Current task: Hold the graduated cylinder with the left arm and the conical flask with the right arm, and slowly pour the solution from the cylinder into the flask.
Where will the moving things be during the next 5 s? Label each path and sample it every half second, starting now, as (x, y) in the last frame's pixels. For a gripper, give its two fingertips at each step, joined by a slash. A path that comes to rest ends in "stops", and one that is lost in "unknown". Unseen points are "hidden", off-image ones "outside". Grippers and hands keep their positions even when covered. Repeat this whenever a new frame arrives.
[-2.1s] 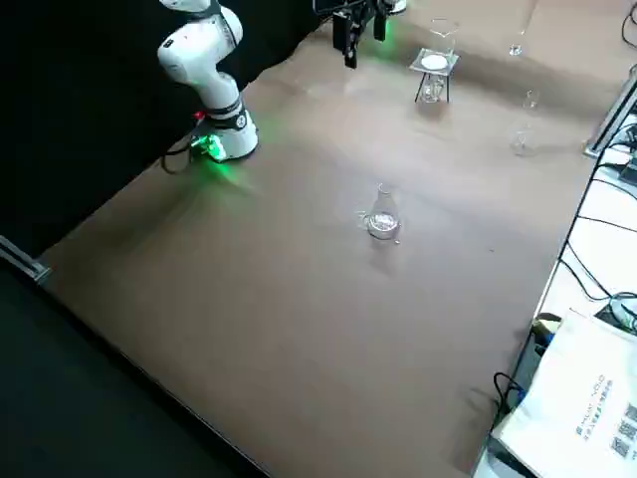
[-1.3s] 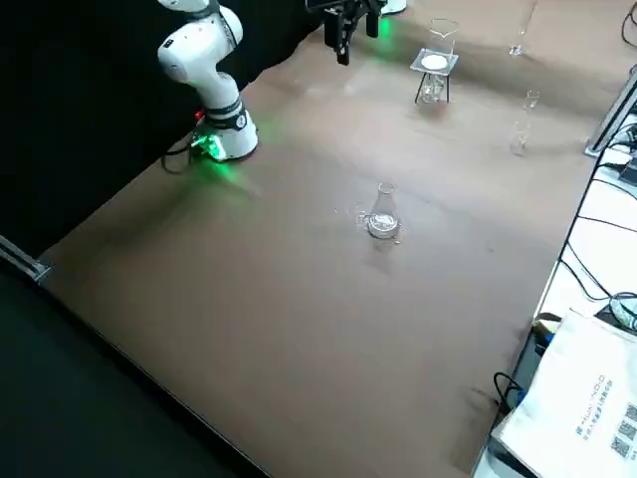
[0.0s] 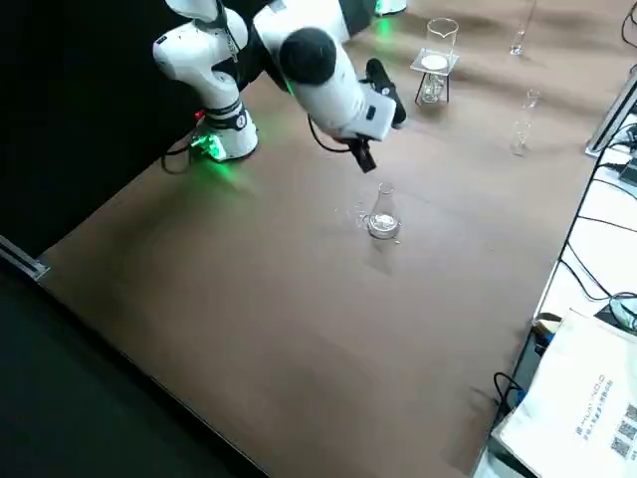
robot's left gripper: outside outside outside (523, 2)/(544, 12) (522, 3)/(543, 12) (519, 5)/(540, 15) (519, 7)/(537, 15) (520, 9)/(535, 15) (523, 11)/(531, 14) (526, 9)/(534, 12) (531, 2)/(539, 6)
robot's right gripper: (368, 162)/(351, 127) (385, 174)/(355, 151) (394, 185)/(363, 170) (396, 192)/(367, 179) (394, 198)/(368, 186) (395, 196)/(373, 186) stops

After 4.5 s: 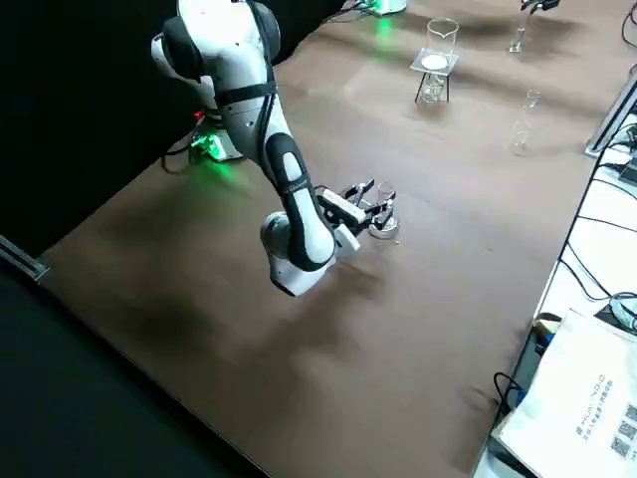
glass conical flask: (384, 213) (384, 213) (384, 213) (384, 213) (384, 213) (384, 213) (386, 214) (390, 211) (395, 203) (398, 173) (402, 143)
glass graduated cylinder: (525, 21) (529, 15) (527, 11) (521, 8) (516, 5) (503, 3) (498, 1) (492, 1) (486, 2) (483, 3) (480, 4)
robot's left gripper: (526, 9)/(534, 12) (531, 2)/(539, 5) outside outside (509, 1)/(518, 5) (496, 5)/(504, 11) (491, 8)/(499, 14) (484, 9)/(491, 14) (479, 10)/(486, 16) (475, 10)/(482, 16) (472, 11)/(479, 17)
robot's right gripper: (394, 194)/(374, 183) (395, 193)/(375, 182) (397, 192)/(378, 182) (396, 194)/(377, 184) (394, 193)/(379, 185) (396, 193)/(381, 186) (395, 192)/(384, 186) (397, 194)/(386, 188) (405, 186)/(393, 180) (412, 164)/(398, 157) (423, 119)/(408, 112)

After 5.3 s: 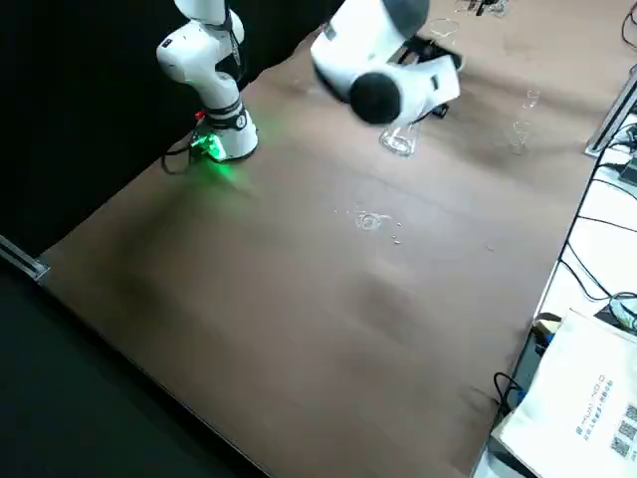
glass conical flask: (404, 126) (416, 98) (426, 70) (424, 53) (422, 36) (420, 26) (417, 17) (415, 9) (414, 10) (414, 14) (415, 21)
robot's right gripper: (431, 98)/(416, 91) (449, 66)/(436, 58) (448, 45)/(434, 38) (446, 24)/(434, 16) (444, 16)/(432, 7) (440, 4)/outside outside outside outside (436, 0)/outside (437, 10)/(427, 1)

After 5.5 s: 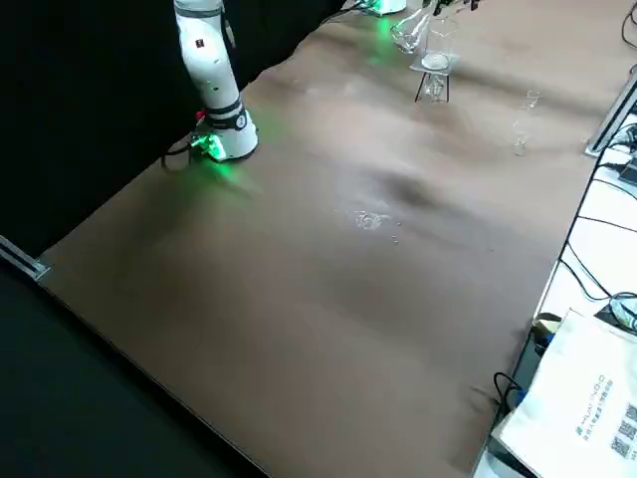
glass conical flask: (415, 28) (418, 31) (421, 34) (422, 34) (424, 33) (426, 32) (428, 29) (430, 28) stops
glass graduated cylinder: (474, 3) (474, 2) (475, 1) (491, 0) (505, 0) (517, 0) (526, 3) (529, 7) (529, 11) (528, 15) (526, 18)
robot's left gripper: (469, 7)/(475, 12) (468, 7)/(475, 12) (468, 4)/(475, 9) outside/(485, 0) outside outside outside outside (527, 0)/(536, 2) stops
robot's right gripper: (436, 13)/(426, 6) (438, 16)/(428, 9) (443, 18)/(432, 11) (439, 19)/(428, 14) (445, 22)/(434, 18) (444, 22)/(432, 19) (444, 16)/(432, 16) (444, 19)/(431, 20) (445, 21)/(433, 22) stops

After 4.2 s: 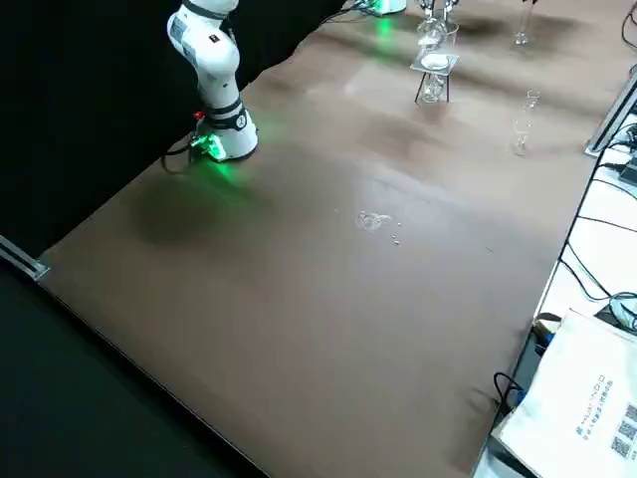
glass conical flask: (433, 28) (433, 29) (434, 30) (436, 30) (437, 29) (438, 28) (438, 28) (437, 29) (434, 31) (437, 39) (447, 54)
robot's left gripper: (528, 0)/(536, 2) (526, 3)/(535, 6) (524, 3)/(537, 6) outside outside outside outside outside outside outside outside
robot's right gripper: (445, 22)/(433, 23) (445, 23)/(432, 25) (445, 24)/(432, 26) (446, 24)/(433, 26) (448, 23)/(435, 25) (448, 23)/(435, 25) (448, 23)/(435, 25) (448, 23)/(435, 26) (446, 25)/(434, 26) (451, 17)/(438, 17) (468, 30)/(455, 27)

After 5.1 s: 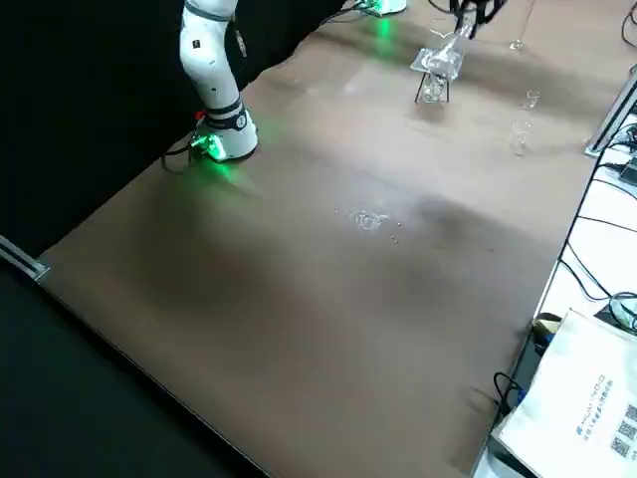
glass conical flask: (448, 56) (439, 119) (417, 164) (392, 205) (380, 219) (375, 217) stops
robot's right gripper: (470, 36)/(457, 31) (463, 99)/(448, 92) (436, 155)/(423, 146) (412, 188)/(399, 179) (394, 194)/(380, 188) (390, 195)/(377, 190) (388, 199)/(375, 195) (397, 207)/(364, 196) (410, 201)/(375, 184) (437, 172)/(405, 147) (450, 134)/(431, 101)

